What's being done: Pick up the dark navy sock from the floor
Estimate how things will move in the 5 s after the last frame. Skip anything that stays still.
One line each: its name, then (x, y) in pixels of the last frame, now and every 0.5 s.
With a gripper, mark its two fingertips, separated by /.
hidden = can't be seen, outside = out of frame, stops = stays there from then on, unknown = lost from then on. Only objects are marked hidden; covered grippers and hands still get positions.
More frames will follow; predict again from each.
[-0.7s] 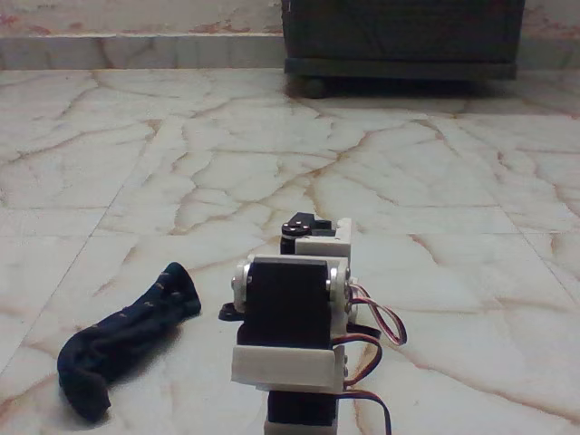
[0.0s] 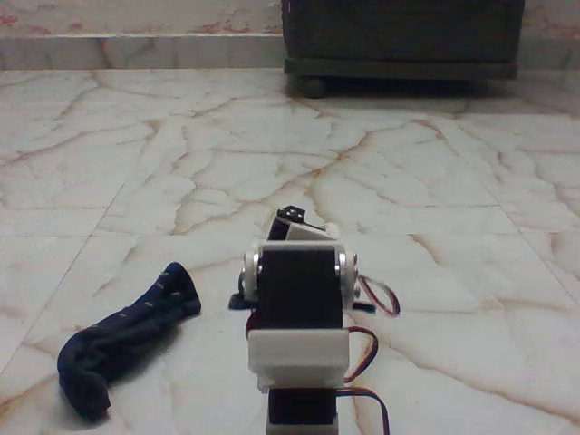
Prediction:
dark navy sock: (125, 337) (125, 337) (125, 337) (125, 337) (125, 337) (130, 340) (159, 333) (229, 313) (278, 296) (307, 278) (336, 261)
gripper: (312, 234)/(311, 234) (270, 289)/(270, 289) (175, 332)/(175, 331) (140, 371)/(131, 362) (118, 397)/(108, 389) (126, 410)/(123, 407) (175, 394)/(175, 394) (246, 325)/(246, 325) (314, 313)/(314, 313) (333, 318)/(333, 318) (336, 256)/(336, 255)

